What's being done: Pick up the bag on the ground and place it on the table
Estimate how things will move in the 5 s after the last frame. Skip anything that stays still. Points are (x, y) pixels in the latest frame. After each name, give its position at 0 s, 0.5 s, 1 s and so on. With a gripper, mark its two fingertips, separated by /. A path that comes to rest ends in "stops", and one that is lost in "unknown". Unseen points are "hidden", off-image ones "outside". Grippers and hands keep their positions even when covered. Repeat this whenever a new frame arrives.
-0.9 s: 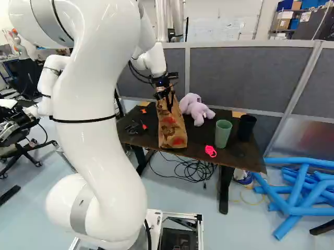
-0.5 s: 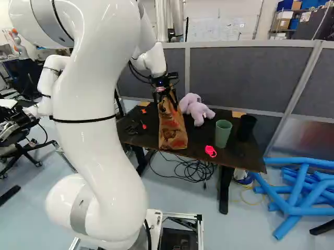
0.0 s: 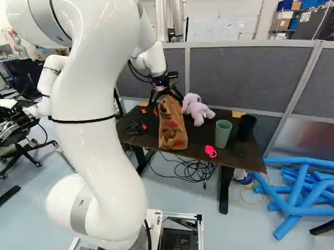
brown paper bag: (172, 122) (172, 122) (172, 122) (172, 122) (172, 122) (172, 122) (172, 120) (174, 115) (175, 110) (176, 105) (177, 104)
black gripper with orange fingertips: (157, 116)/(182, 113) (156, 110)/(181, 107) (154, 107)/(180, 103) (152, 103)/(179, 100) (149, 101)/(178, 96) stops

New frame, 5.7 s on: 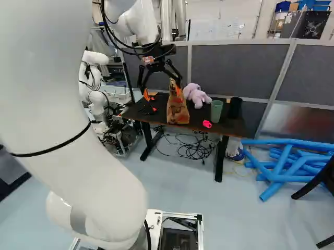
black gripper with orange fingertips: (149, 101)/(178, 96) (149, 104)/(177, 100) (149, 107)/(176, 103) (149, 110)/(175, 106) (149, 113)/(173, 110) (147, 115)/(171, 112) (145, 116)/(170, 114) (145, 118)/(169, 116) (145, 119)/(169, 117) stops

